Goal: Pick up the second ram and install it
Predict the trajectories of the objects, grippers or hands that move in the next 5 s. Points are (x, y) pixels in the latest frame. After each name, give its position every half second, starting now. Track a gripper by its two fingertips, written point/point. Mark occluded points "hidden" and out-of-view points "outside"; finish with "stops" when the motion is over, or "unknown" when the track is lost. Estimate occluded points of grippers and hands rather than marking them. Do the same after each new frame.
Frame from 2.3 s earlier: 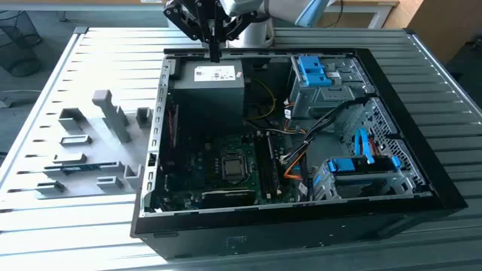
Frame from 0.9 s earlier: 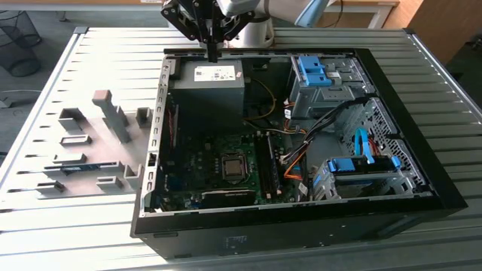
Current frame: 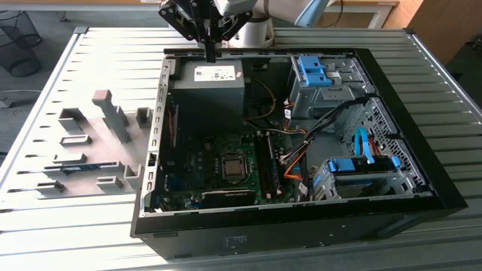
gripper: (212, 65)/(212, 65) (211, 65)/(210, 65) (209, 65)/(209, 65) (208, 65)/(208, 65) (207, 65)/(206, 65) (205, 65)/(205, 65) (204, 65)/(204, 65) (203, 66)/(203, 66) stops

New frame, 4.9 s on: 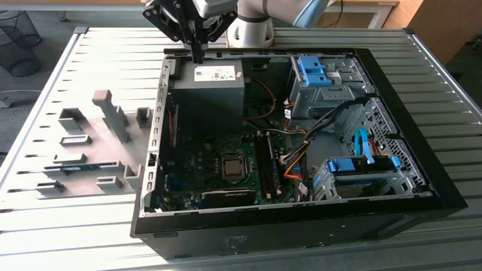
gripper: (200, 66)/(200, 66) (199, 66)/(199, 66) (198, 66)/(198, 66) (197, 66)/(196, 66) (195, 66)/(195, 66) (194, 67)/(194, 67) (193, 67)/(193, 67) (192, 67)/(192, 67) stops

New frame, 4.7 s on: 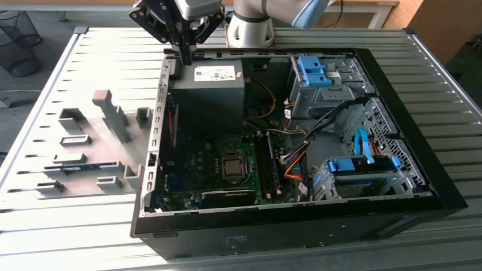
gripper: (189, 67)/(189, 67) (188, 67)/(188, 67) (187, 67)/(187, 67) (185, 68)/(185, 68) (183, 68)/(183, 68) (180, 68)/(180, 68) (177, 68)/(177, 68) (175, 69)/(175, 69) (173, 69)/(173, 69) stops

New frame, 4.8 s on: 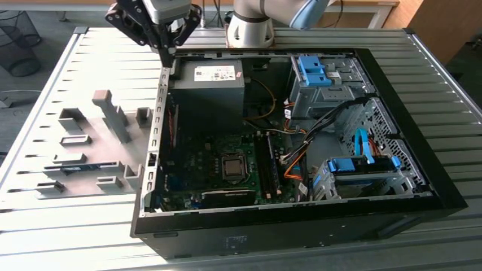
gripper: (170, 69)/(170, 69) (169, 69)/(169, 69) (168, 70)/(167, 70) (166, 70)/(166, 70) (165, 70)/(165, 70) (163, 70)/(163, 70) (162, 71)/(162, 71) (160, 71)/(160, 71) (158, 71)/(158, 71) (156, 71)/(156, 71) (150, 72)/(150, 72)

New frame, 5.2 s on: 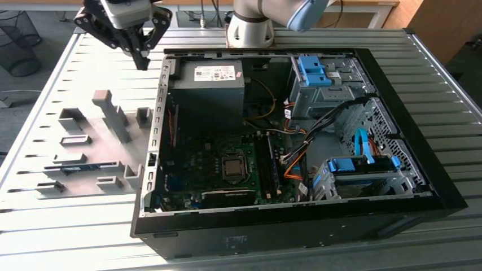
gripper: (146, 72)/(146, 72) (139, 72)/(139, 72) (132, 73)/(132, 73) (123, 77)/(123, 77) (108, 78)/(108, 78) (98, 79)/(98, 79) (90, 81)/(90, 81) (83, 86)/(82, 86) (74, 91)/(73, 91) (66, 96)/(66, 96) (61, 102)/(61, 102)

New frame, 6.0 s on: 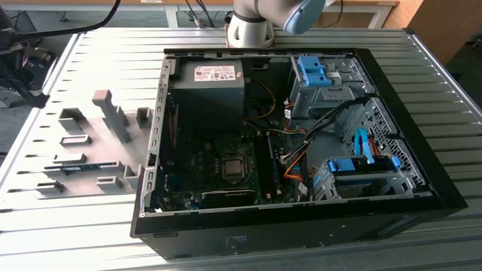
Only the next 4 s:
gripper: (46, 107)/(46, 107) (39, 115)/(39, 115) stops

